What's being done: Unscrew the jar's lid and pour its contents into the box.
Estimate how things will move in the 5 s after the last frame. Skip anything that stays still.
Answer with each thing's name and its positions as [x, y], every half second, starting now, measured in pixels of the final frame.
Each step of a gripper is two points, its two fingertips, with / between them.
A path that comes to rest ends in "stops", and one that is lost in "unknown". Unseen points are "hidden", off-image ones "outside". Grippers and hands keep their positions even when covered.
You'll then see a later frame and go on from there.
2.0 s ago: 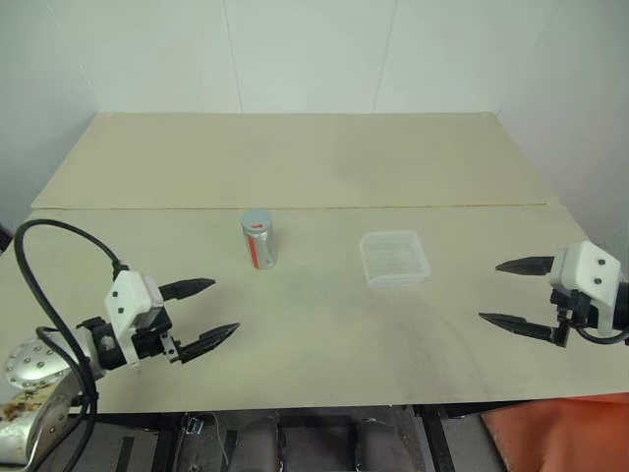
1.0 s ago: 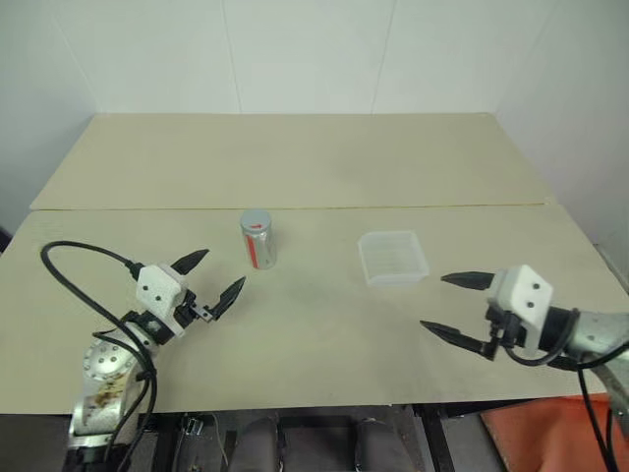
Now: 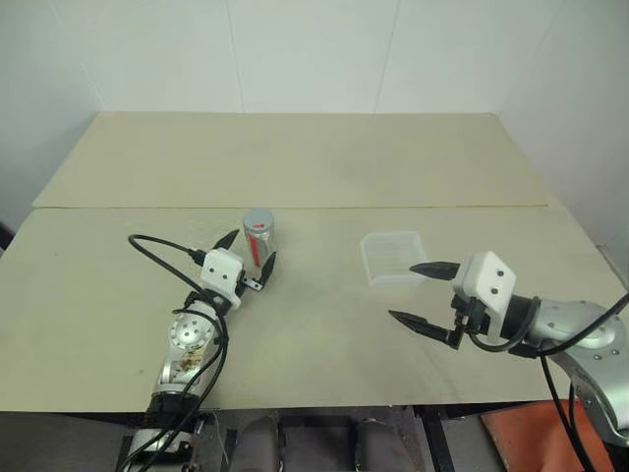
silver jar with red stripe: [259, 242] [259, 242] [259, 242] [262, 241] [278, 229] [305, 233] [312, 236] [313, 235] [312, 235] [323, 257] [332, 275]
grey lid with red mark: [258, 219] [258, 219] [258, 219] [262, 219] [277, 207] [304, 210] [312, 214] [313, 213] [312, 213] [324, 237] [334, 258]
left gripper: [240, 228]/[276, 251] [243, 226]/[280, 244] [246, 224]/[282, 242] [253, 229]/[276, 235] [266, 221]/[292, 228] [293, 226]/[316, 240] [298, 229]/[322, 245] [300, 228]/[324, 244] [299, 228]/[322, 245] [312, 249]/[337, 266] [323, 266]/[349, 285]
right gripper: [409, 268]/[387, 311] [405, 264]/[383, 307] [410, 262]/[388, 304] [412, 261]/[389, 303] [372, 226]/[343, 265] [338, 194]/[300, 223] [324, 197]/[288, 225] [320, 200]/[291, 222] [316, 202]/[292, 221] [321, 221]/[308, 252] [325, 239]/[323, 278]

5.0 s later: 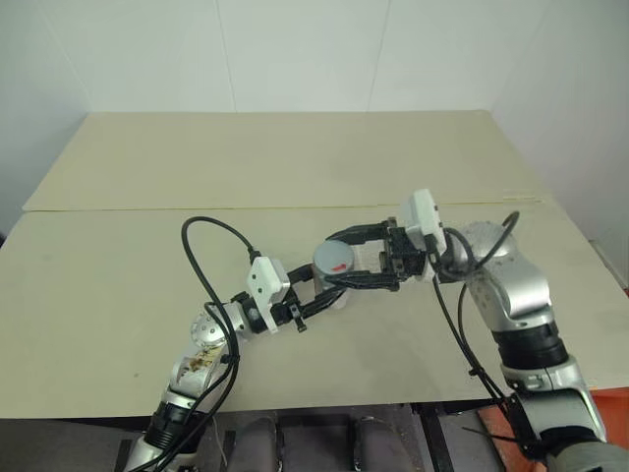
silver jar with red stripe: [332, 275] [337, 275] [343, 268] [346, 258] [346, 254] [346, 254] [346, 254] [351, 264] [347, 264] [352, 262] [351, 259]
grey lid with red mark: [334, 258] [339, 257] [345, 249] [348, 238] [348, 234] [348, 234] [348, 234] [354, 246] [348, 245] [355, 244] [354, 241]
left gripper: [323, 266]/[349, 285] [327, 266]/[353, 284] [332, 259]/[356, 278] [334, 250]/[357, 269] [333, 245]/[357, 265] [333, 245]/[357, 265] [333, 245]/[357, 265] [340, 255]/[364, 273] stops
right gripper: [325, 239]/[323, 278] [328, 239]/[332, 281] [339, 231]/[336, 279] [351, 217]/[333, 264] [353, 206]/[327, 246] [349, 208]/[322, 247] [346, 213]/[325, 245] [345, 226]/[336, 262] [330, 229]/[339, 265] [322, 236]/[335, 283] [330, 220]/[327, 266]

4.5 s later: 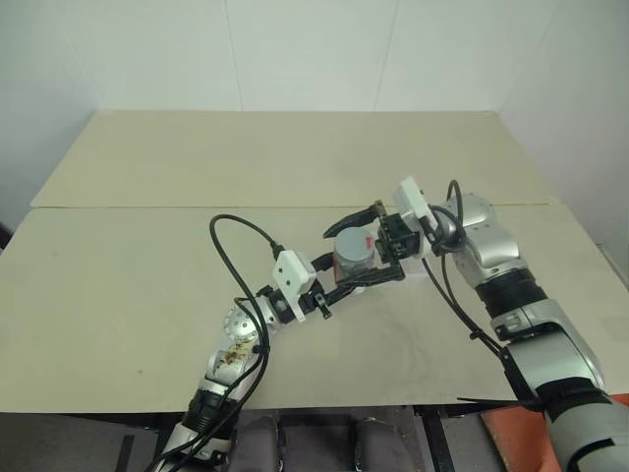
left gripper: [341, 254]/[364, 274] [339, 251]/[362, 271] [337, 248]/[360, 268] stops
right gripper: [322, 236]/[335, 283] [330, 220]/[327, 266] [337, 205]/[320, 250] [348, 200]/[324, 244] [368, 205]/[343, 247] [388, 210]/[362, 249] [384, 213]/[359, 254] [367, 210]/[343, 252] [349, 206]/[327, 250] [359, 211]/[336, 254] [371, 214]/[347, 256]

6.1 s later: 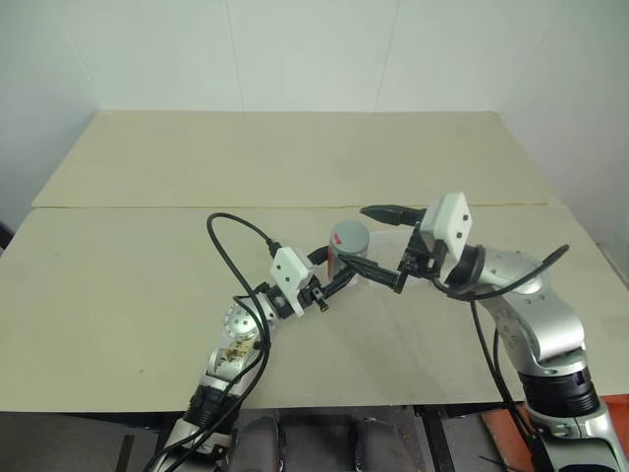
silver jar with red stripe: [348, 255] [348, 255] [348, 256] [350, 262] [348, 261] [347, 261] [340, 253] [338, 252] [336, 245] [362, 220] [396, 210]
grey lid with red mark: [350, 236] [350, 236] [351, 238] [353, 243] [353, 233] [394, 223] [483, 264] [477, 300] [475, 301] [478, 303] [481, 303]
left gripper: [336, 246]/[359, 265] [336, 246]/[359, 265] [337, 247]/[360, 266] [339, 254]/[362, 271] [337, 253]/[362, 269] [337, 252]/[363, 269] [330, 243]/[356, 258] [329, 242]/[353, 257] [328, 235]/[350, 252] [358, 214]/[370, 214] [402, 210]/[409, 201]
right gripper: [360, 210]/[337, 255] [351, 215]/[332, 253] [349, 219]/[335, 252] [349, 224]/[340, 259] [348, 214]/[341, 249] [393, 207]/[380, 235] [489, 254]/[462, 263] [482, 288]/[454, 297] [481, 269]/[446, 292] [478, 269]/[441, 296] [475, 275]/[438, 301]

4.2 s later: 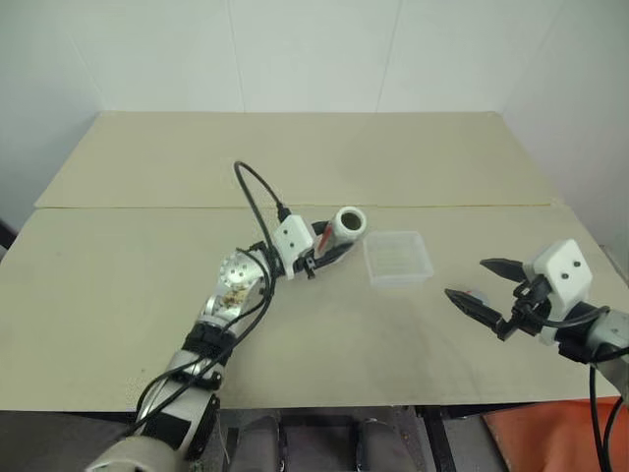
silver jar with red stripe: [340, 234] [376, 210] [409, 209] [407, 189] [395, 183] [398, 193] [418, 204] [403, 196] [341, 205] [284, 220] [261, 238]
grey lid with red mark: [475, 301] [480, 304] [483, 303] [484, 304] [483, 304] [484, 304] [488, 305] [486, 304] [480, 301] stops
left gripper: [332, 223]/[354, 243] [374, 207]/[381, 195] [421, 211]/[428, 206] [417, 191]/[423, 180] [398, 180]/[405, 184] [400, 190]/[408, 200] [430, 208]/[437, 202] [411, 196]/[420, 190] [338, 201]/[356, 205] [273, 213]/[297, 222] [248, 231]/[279, 240]
right gripper: [480, 262]/[444, 289] [477, 273]/[439, 300] [475, 275]/[437, 302] [475, 273]/[436, 300] [474, 269]/[435, 295] [474, 268]/[437, 293] [476, 271]/[438, 295] [477, 274]/[438, 298] [472, 272]/[434, 300] [461, 271]/[427, 300] [453, 274]/[421, 304]

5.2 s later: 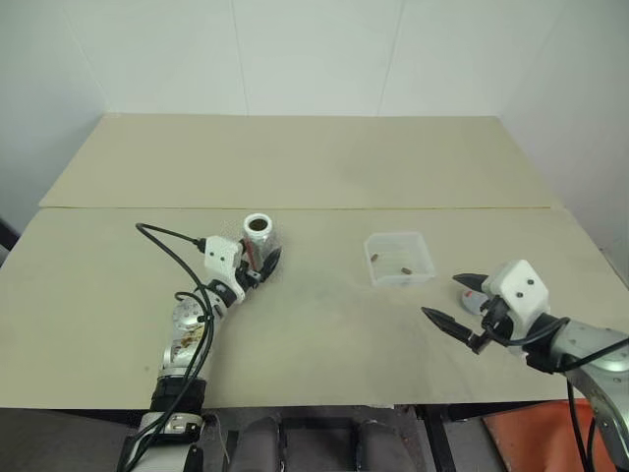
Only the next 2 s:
left gripper: [246, 237]/[281, 247] [240, 251]/[272, 265] [188, 283]/[214, 314] [189, 280]/[206, 327] [209, 293]/[228, 336]
right gripper: [452, 276]/[421, 307] [449, 275]/[419, 307] [467, 279]/[439, 316] [521, 275]/[500, 321] [477, 285]/[463, 329]

